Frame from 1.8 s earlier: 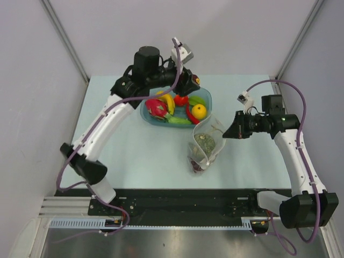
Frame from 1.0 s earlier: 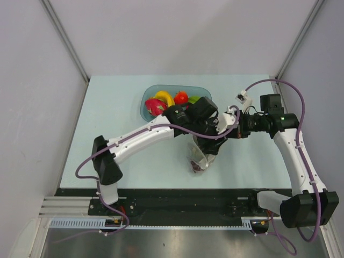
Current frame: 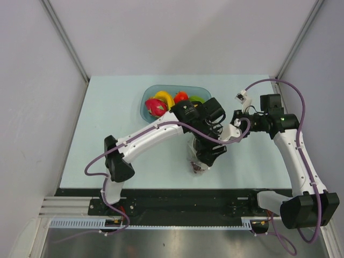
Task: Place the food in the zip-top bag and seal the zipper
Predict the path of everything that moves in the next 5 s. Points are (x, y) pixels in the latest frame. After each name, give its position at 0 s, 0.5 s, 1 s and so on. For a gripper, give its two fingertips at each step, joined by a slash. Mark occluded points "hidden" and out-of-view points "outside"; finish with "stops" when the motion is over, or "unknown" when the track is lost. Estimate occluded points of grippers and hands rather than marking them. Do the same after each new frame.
clear dotted zip-top bag: (204, 146) (204, 148) (203, 146) (203, 142) (203, 143) (203, 149) (204, 154) stops
dark red apple: hidden hidden (202, 139) (204, 140) hidden hidden (214, 154) (216, 153) (216, 151) (215, 152) (216, 155)
green netted melon: (202, 147) (202, 146) (200, 147) (200, 147) (200, 147) (199, 150) stops
purple grape bunch: (197, 163) (197, 163) (197, 163) (197, 163) (198, 163) (203, 166) (207, 168) (207, 167) (209, 165) stops
robot's left gripper: (211, 153)/(211, 165) (210, 132)/(213, 143) (206, 114)/(214, 133) (202, 129)/(197, 151) (196, 151)/(193, 157) (207, 150)/(207, 150) (214, 147)/(214, 147) (220, 145)/(220, 145) (219, 144)/(219, 144) (210, 136)/(213, 149) (220, 134)/(219, 147)
robot's right gripper: (220, 135)/(220, 135) (219, 136)/(219, 136) (218, 133)/(218, 133) (218, 132)/(218, 132) (216, 132)/(216, 132) (206, 126)/(207, 126) (229, 137)/(236, 129) (226, 153)/(231, 144) (220, 143)/(221, 142) (221, 145)/(221, 145) (222, 147)/(222, 147)

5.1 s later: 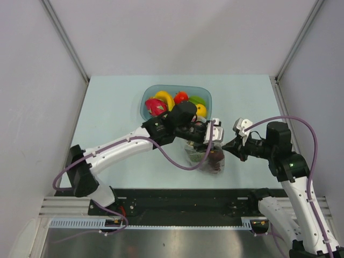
clear dotted zip-top bag: (205, 152) (205, 152) (205, 150) (197, 146) (192, 147) (200, 151) (203, 153) (204, 152) (200, 152) (187, 148) (183, 139)
dark red apple: (216, 155) (217, 155) (216, 151) (207, 140) (210, 142) (217, 157) (218, 157) (219, 158) (215, 157) (203, 155) (199, 140)
green netted melon: (198, 152) (198, 152) (198, 150) (191, 148) (193, 149) (198, 152) (199, 154) (199, 153) (195, 152) (182, 150) (180, 140)
purple grape bunch: (212, 166) (212, 164) (214, 162) (210, 154) (198, 153) hidden hidden (209, 161) (203, 161) (184, 163) hidden
robot's left gripper: (222, 139)/(220, 151) (223, 145)/(223, 145) (216, 139)/(216, 139) (192, 129)/(192, 129) (204, 139)/(203, 139) (215, 147)/(214, 147) (211, 146)/(211, 146) (183, 143)/(183, 143) (167, 139)/(167, 140) (154, 128)/(154, 128) (153, 150)/(153, 150)
robot's right gripper: (222, 147)/(222, 147) (222, 147)/(222, 147) (226, 145)/(226, 145) (232, 142)/(232, 142) (221, 148)/(228, 131) (219, 151)/(221, 140) (221, 148)/(221, 148) (226, 150)/(226, 150) (222, 145)/(222, 145) (211, 130)/(211, 130) (204, 156)/(204, 156)

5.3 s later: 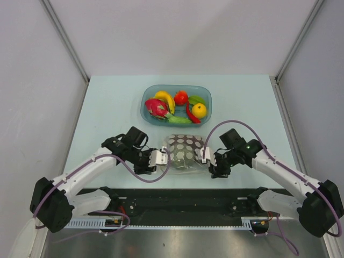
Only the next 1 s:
robot's left gripper: (152, 165)/(151, 174) (147, 130)/(154, 149) (117, 101)/(132, 104)
robot's right gripper: (212, 178)/(211, 170) (212, 150)/(218, 128) (245, 106)/(259, 105)

